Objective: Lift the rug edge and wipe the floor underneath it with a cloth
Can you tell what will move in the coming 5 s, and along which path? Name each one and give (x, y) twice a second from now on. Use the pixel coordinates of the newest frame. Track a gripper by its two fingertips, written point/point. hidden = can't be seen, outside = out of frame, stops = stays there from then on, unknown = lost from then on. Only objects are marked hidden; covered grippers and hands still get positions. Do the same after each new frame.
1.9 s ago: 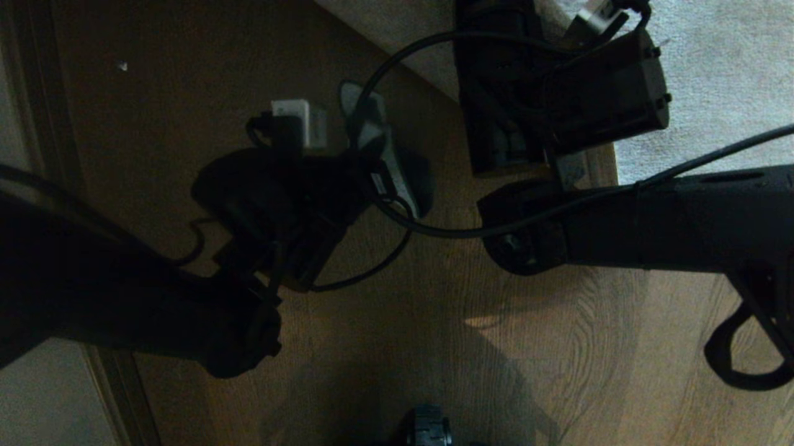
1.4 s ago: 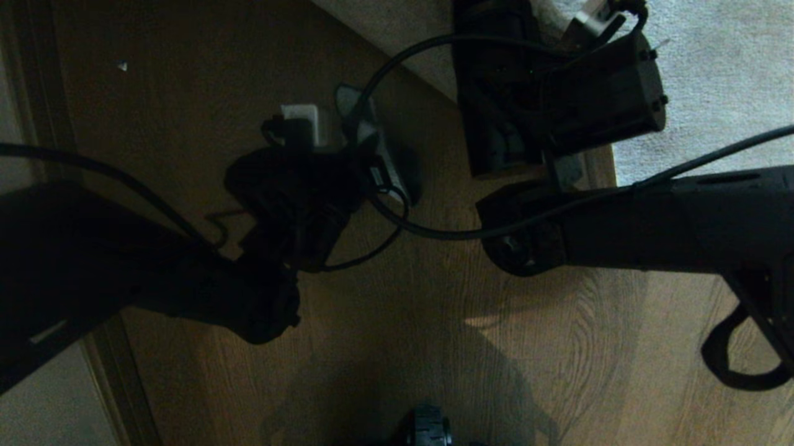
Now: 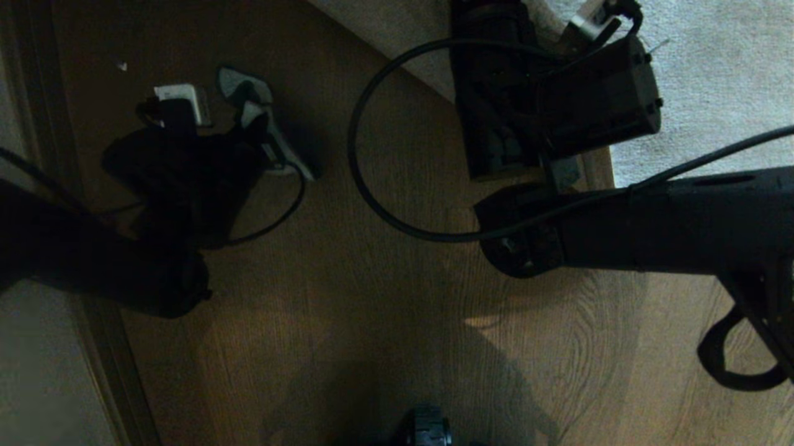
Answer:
grey-green cloth: (266, 123) (244, 159) (262, 207) (308, 211) (354, 215) (394, 217) (349, 188) (303, 177) (270, 203) (319, 159) (347, 130)
robot's left gripper: (265, 116)/(269, 115) (239, 152)/(243, 152) (260, 193)/(264, 193) (333, 216)/(336, 216) (396, 223)/(400, 224) (392, 204)/(396, 205) (345, 178)/(348, 178) (291, 165)/(295, 165) (259, 198)/(263, 198) (317, 148)/(321, 148) (346, 120)/(349, 120)

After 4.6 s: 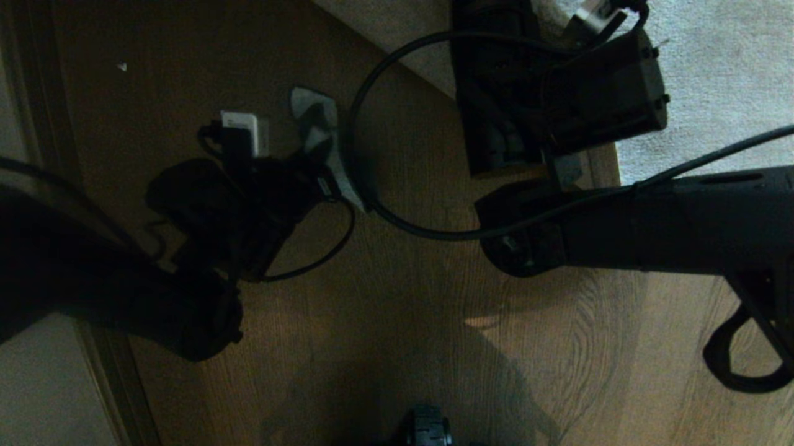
grey-green cloth: (331, 147) (343, 128) (321, 119) (284, 110) (241, 107) (226, 127) (215, 169) (191, 208) (167, 248) (133, 313) (102, 397)
robot's left gripper: (328, 139)/(332, 139) (347, 117)/(350, 117) (325, 110)/(328, 110) (278, 104)/(282, 104) (230, 103)/(234, 102) (225, 116)/(229, 115) (211, 159)/(215, 158) (201, 170)/(205, 170) (177, 236)/(182, 236) (132, 281)/(138, 282) (97, 415)/(102, 416)

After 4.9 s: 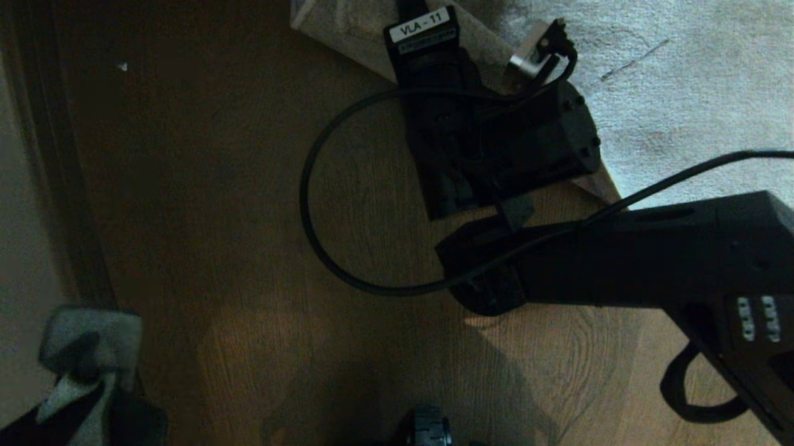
grey-green cloth: (99, 382) (106, 428) (105, 429) (103, 429) (90, 428) (73, 426) (47, 422) stops
robot's left gripper: (101, 375)/(107, 376) outside outside outside outside outside outside stops
robot's right gripper: outside outside outside outside outside outside outside outside outside/(392, 2) outside/(389, 11) outside/(391, 28)

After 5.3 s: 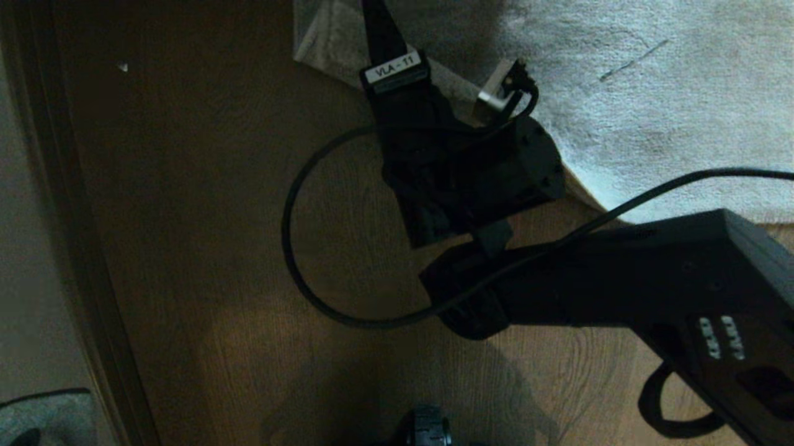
light grey rug: (586, 97) (581, 98) (576, 100) (570, 102) (562, 106) (553, 110) stops
robot's right gripper: outside/(383, 48) outside/(336, 65) outside/(308, 71) (240, 5)/(296, 94) (213, 16)/(279, 105) (160, 38)/(246, 125) (176, 142)/(257, 189) (244, 183)/(306, 214) (301, 210)/(322, 221) (340, 239)/(341, 239) (400, 273)/(401, 274)

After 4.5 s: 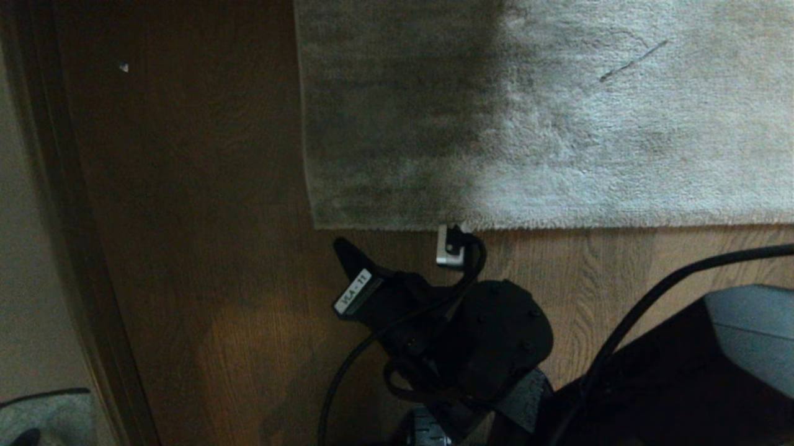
robot's right gripper: (337, 238)/(338, 238) (396, 272)/(397, 272) (452, 266)/(453, 267) (504, 221)/(505, 222) (509, 213)/(510, 214) (494, 211)/(494, 211) (497, 204)/(498, 205) (492, 211)/(492, 212) (491, 202)/(492, 203) (466, 182)/(466, 183) (439, 156)/(440, 157)

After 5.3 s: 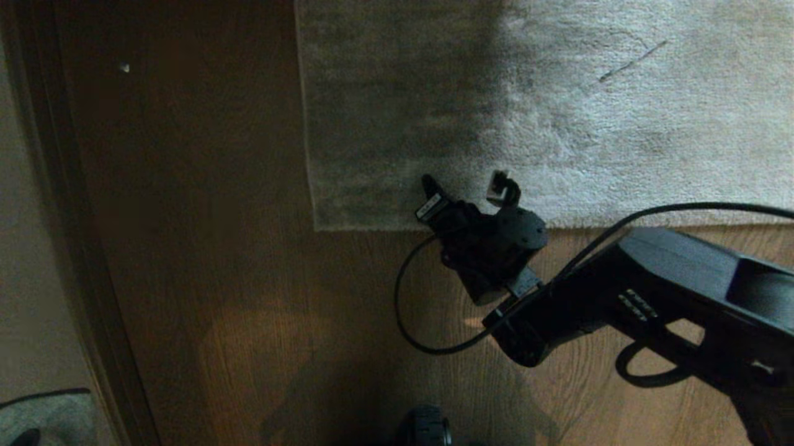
robot's right gripper: (426, 174)/(427, 174) (421, 192)/(422, 193) (417, 212)/(418, 212) (425, 209)/(425, 210) (462, 218)/(463, 218) (486, 203)/(486, 204) (488, 211)/(489, 211) (487, 205)/(488, 206) (514, 190)/(515, 191) (575, 213)/(576, 213) (691, 245)/(693, 246)

